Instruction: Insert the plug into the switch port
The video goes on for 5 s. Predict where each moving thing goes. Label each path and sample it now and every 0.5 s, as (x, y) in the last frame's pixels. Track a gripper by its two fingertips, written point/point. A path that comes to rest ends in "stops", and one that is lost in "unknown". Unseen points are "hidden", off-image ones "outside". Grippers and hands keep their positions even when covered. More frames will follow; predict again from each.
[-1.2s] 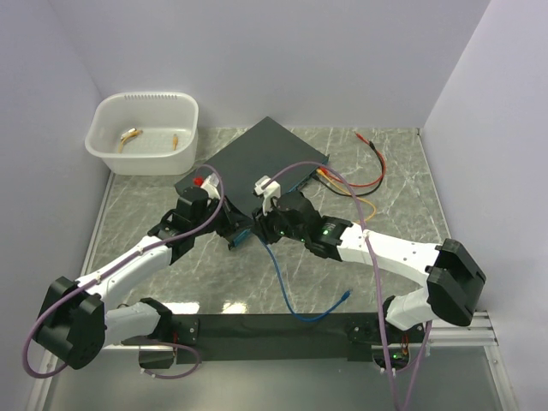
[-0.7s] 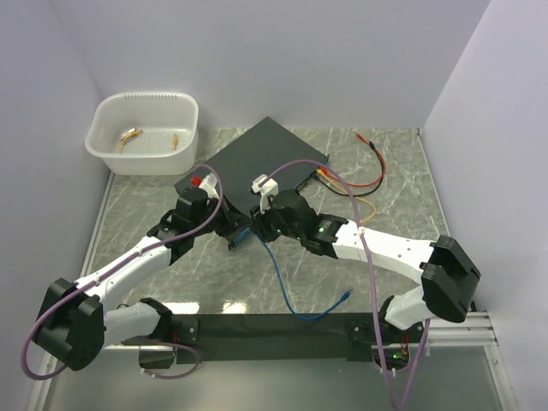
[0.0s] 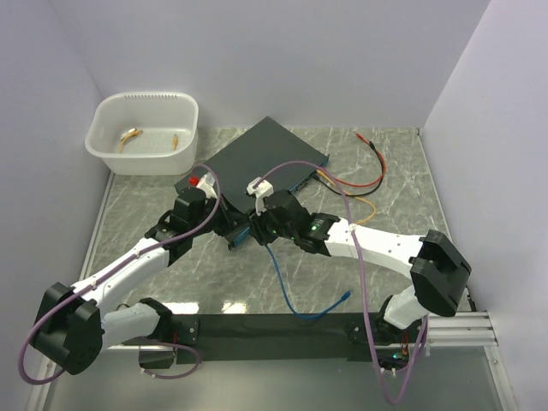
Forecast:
blue ethernet cable: (296, 288) (296, 287) (296, 287) (296, 287) (303, 289) (309, 288) (306, 281) (302, 276) stops
robot's left gripper: (252, 220)/(252, 220) (252, 219)/(252, 219) (252, 220)/(252, 220) (252, 220)/(252, 220) (244, 226)/(250, 222) (226, 238)/(234, 234) (224, 242)/(231, 238) stops
robot's right gripper: (250, 232)/(257, 226) (248, 229)/(258, 221) (250, 229)/(257, 224) (252, 228)/(254, 227) (260, 235)/(262, 234) (273, 241)/(275, 240) (271, 227)/(273, 226) (269, 224)/(271, 223) (270, 224)/(272, 223) (273, 228)/(275, 227) (269, 225)/(271, 224)

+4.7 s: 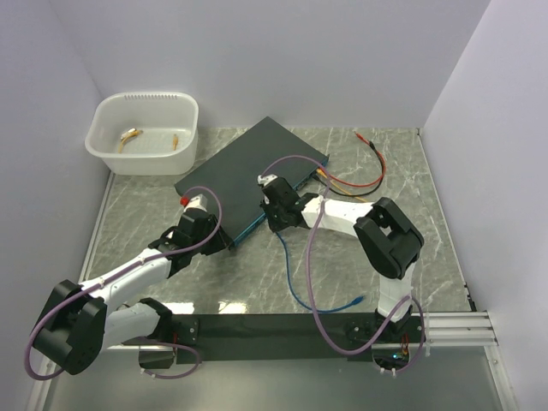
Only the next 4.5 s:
robot's left gripper: (224, 242)/(230, 239) (223, 242)/(230, 239) (223, 242)/(231, 239) (224, 244)/(233, 241) (231, 243)/(238, 241) (229, 243)/(238, 241) (222, 244)/(236, 240) (214, 236)/(230, 231) (212, 210)/(228, 206) (202, 200)/(219, 199)
robot's right gripper: (272, 226)/(274, 226) (269, 225)/(271, 224) (270, 223)/(271, 222) (270, 222)/(271, 221) (272, 220)/(274, 218) (270, 220)/(273, 218) (261, 220)/(275, 210) (263, 206)/(286, 194) (299, 210)/(325, 204) (321, 217)/(349, 214)

